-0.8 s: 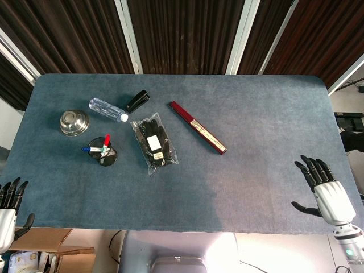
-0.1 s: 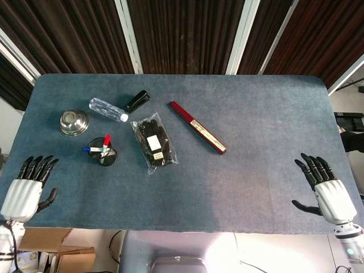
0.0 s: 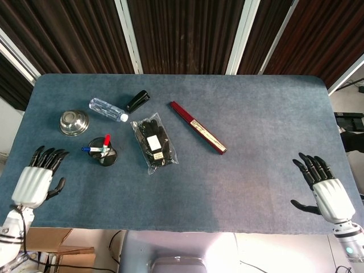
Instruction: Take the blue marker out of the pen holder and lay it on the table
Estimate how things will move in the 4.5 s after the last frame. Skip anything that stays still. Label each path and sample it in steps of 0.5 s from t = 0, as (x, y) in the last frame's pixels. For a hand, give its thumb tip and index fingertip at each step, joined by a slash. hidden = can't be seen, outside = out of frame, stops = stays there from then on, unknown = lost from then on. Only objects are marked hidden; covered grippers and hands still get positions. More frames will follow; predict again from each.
blue-capped white marker: (96, 150) (96, 150) (96, 150) (95, 149) (92, 148) (94, 142) (113, 141) hidden (127, 162) (125, 164)
left robot hand: (64, 179)/(68, 152) (78, 162)/(82, 143) (87, 154)/(89, 140) (88, 152)/(88, 143) (85, 150)/(85, 143) (86, 147)/(86, 140) (111, 146)/(114, 137) (129, 151)/(134, 136) (134, 158)/(140, 131) (76, 165)/(75, 133)
right robot hand: (291, 201)/(293, 160) (293, 202)/(296, 160) (294, 202)/(297, 160) (294, 201)/(297, 160) (294, 202)/(297, 160) (294, 202)/(297, 160) (295, 202)/(298, 161) (296, 202)/(299, 161) (298, 202)/(301, 161) (298, 202)/(302, 161)

